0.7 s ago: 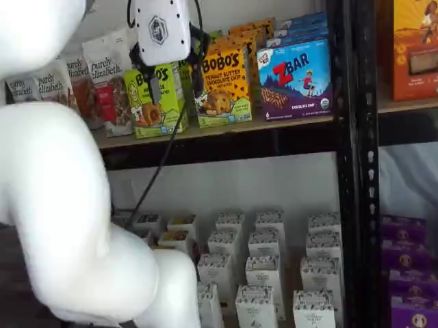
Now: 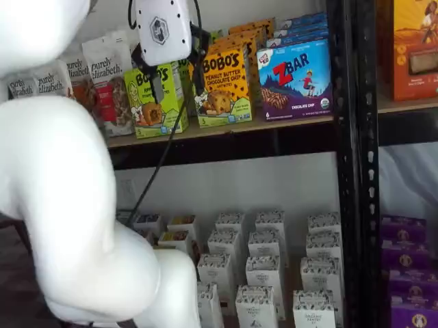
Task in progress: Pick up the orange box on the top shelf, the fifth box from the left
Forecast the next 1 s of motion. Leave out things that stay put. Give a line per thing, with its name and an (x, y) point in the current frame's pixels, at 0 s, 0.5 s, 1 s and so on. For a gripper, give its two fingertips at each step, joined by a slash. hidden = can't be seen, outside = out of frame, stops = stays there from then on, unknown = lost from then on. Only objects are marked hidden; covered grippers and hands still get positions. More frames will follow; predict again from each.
gripper: (163, 98)/(201, 92) (171, 86)/(206, 78) (178, 74)/(211, 65)

